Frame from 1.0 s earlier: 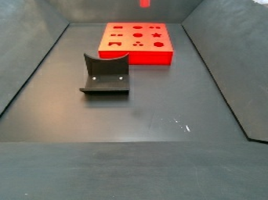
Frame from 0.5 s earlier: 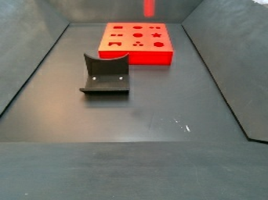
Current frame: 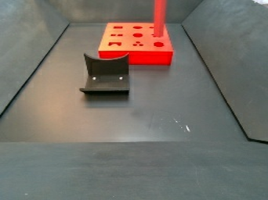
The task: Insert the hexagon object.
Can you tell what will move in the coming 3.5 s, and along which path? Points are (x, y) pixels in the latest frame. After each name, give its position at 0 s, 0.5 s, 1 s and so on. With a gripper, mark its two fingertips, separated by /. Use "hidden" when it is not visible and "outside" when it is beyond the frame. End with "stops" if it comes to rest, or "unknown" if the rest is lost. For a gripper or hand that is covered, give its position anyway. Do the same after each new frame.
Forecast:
red hexagonal peg: (160, 16) (164, 18) (160, 20) (162, 21) (161, 22) (161, 24) (160, 25) (161, 29)
robot gripper: outside outside outside outside (156, 4)/(169, 2) (156, 6)/(169, 4) (155, 13)/(168, 11) (156, 20)/(168, 18)

